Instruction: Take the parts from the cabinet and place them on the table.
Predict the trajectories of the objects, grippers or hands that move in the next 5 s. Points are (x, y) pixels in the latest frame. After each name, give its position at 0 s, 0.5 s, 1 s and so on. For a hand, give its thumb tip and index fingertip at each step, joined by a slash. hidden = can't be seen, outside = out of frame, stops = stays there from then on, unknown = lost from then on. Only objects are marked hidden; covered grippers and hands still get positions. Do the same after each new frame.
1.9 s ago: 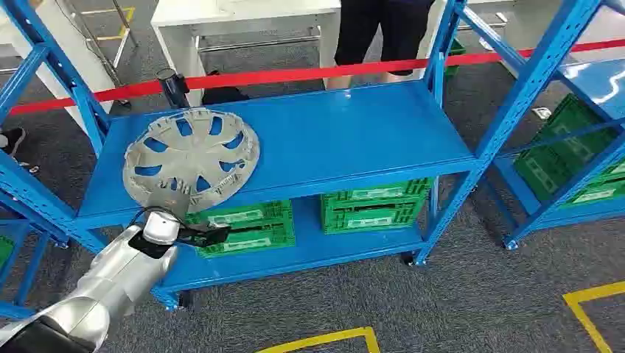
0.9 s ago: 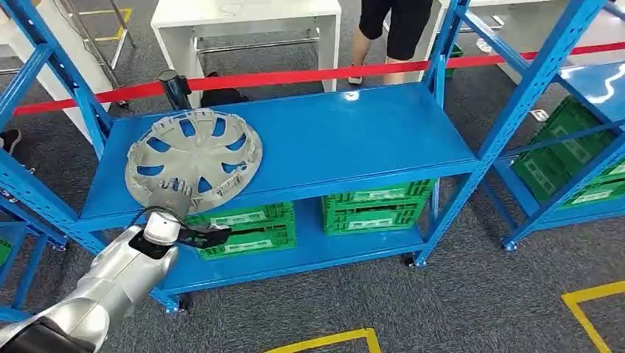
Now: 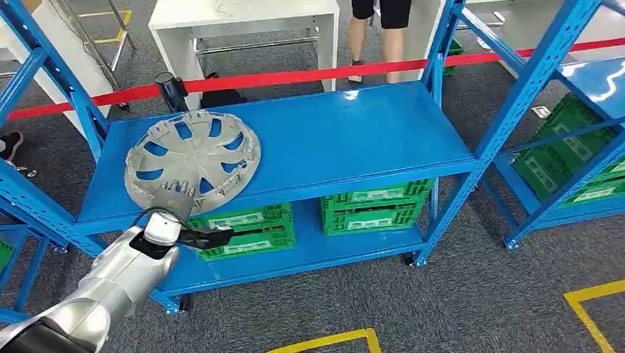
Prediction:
silver wheel cover: (192, 163) (193, 163) (193, 163) (193, 163) (193, 163) (193, 163) (193, 163) (185, 169) (170, 173) (165, 174) (163, 173)

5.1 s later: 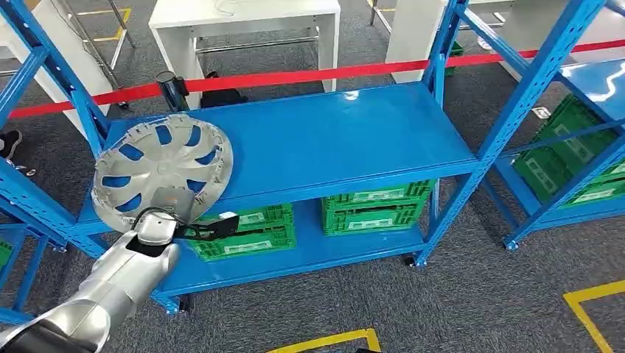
silver wheel cover: (162, 173) (170, 166) (179, 160) (187, 155) (190, 153) (192, 145) (205, 108) (226, 69) (238, 54) (236, 60) (234, 69)
left robot hand: (187, 195)/(191, 192) (192, 191)/(197, 187) (196, 186)/(203, 182) (200, 182)/(208, 177) (202, 180)/(211, 175) (203, 174)/(213, 169) (211, 150)/(220, 143) (226, 127)/(236, 124) (234, 117)/(244, 114) (231, 117)/(241, 115) (231, 125)/(239, 124)

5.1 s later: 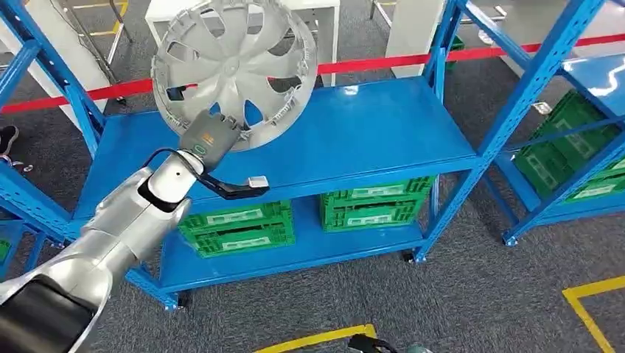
silver wheel cover: (234, 70) (235, 81) (245, 82) (251, 82) (236, 85) (228, 93) (234, 93) (231, 95) (234, 97) (236, 101) (233, 105)
left robot hand: (231, 127)/(239, 126) (229, 132)/(239, 132) (237, 132)/(247, 132) (244, 132)/(253, 133) (231, 135)/(241, 136) (223, 141)/(232, 141) (228, 140)/(239, 141) (226, 142)/(235, 143) (230, 145)/(240, 146) stops

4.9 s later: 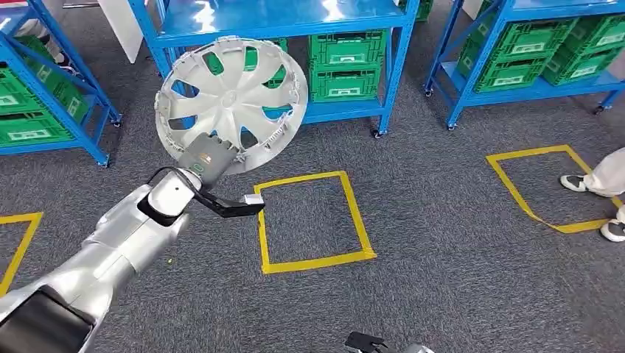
silver wheel cover: (231, 105) (239, 103) (241, 100) (241, 104) (236, 104) (244, 102) (252, 100) (252, 101) (254, 99) (261, 102) (260, 99)
left robot hand: (228, 149)/(237, 150) (235, 147)/(245, 149) (238, 145)/(248, 147) (235, 146)/(244, 148) (230, 148)/(239, 150) (234, 146)/(244, 148) (239, 145)/(249, 147) (239, 146)/(248, 148) (243, 145)/(253, 147) (249, 146)/(259, 148) (248, 144)/(259, 146)

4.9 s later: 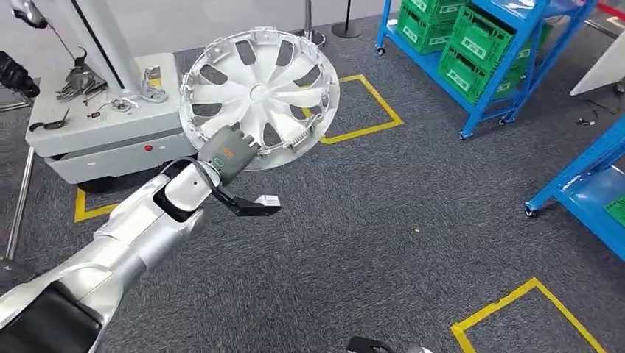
silver wheel cover: (260, 98) (260, 100) (257, 104) (264, 107) (255, 107) (258, 107) (261, 106) (262, 107) (258, 108) stops
left robot hand: (248, 143)/(259, 145) (249, 145)/(259, 147) (245, 148)/(255, 151) (251, 150)/(261, 153) (245, 150)/(255, 152) (248, 150)/(257, 153) (250, 150)/(260, 153) (250, 150)/(260, 153) (249, 152)/(258, 154) stops

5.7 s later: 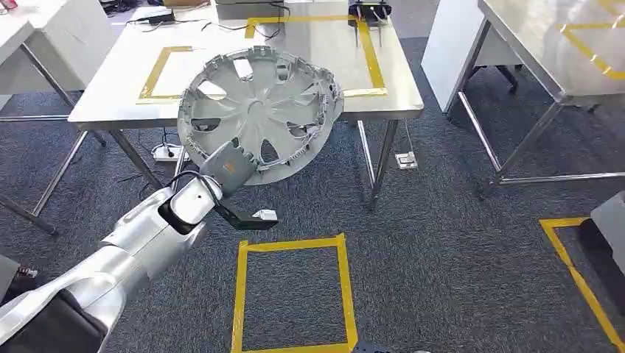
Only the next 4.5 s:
silver wheel cover: (256, 116) (253, 116) (247, 119) (243, 121) (243, 122) (254, 123) (256, 123) (244, 105) (209, 81) (195, 75)
left robot hand: (247, 159)/(257, 162) (245, 159)/(254, 161) (241, 160)/(250, 162) (239, 162)/(248, 164) (239, 162)/(249, 165) (249, 164)/(259, 167) (250, 164)/(260, 167) (241, 152)/(251, 153) (220, 133)/(230, 132) (209, 129)/(219, 126)

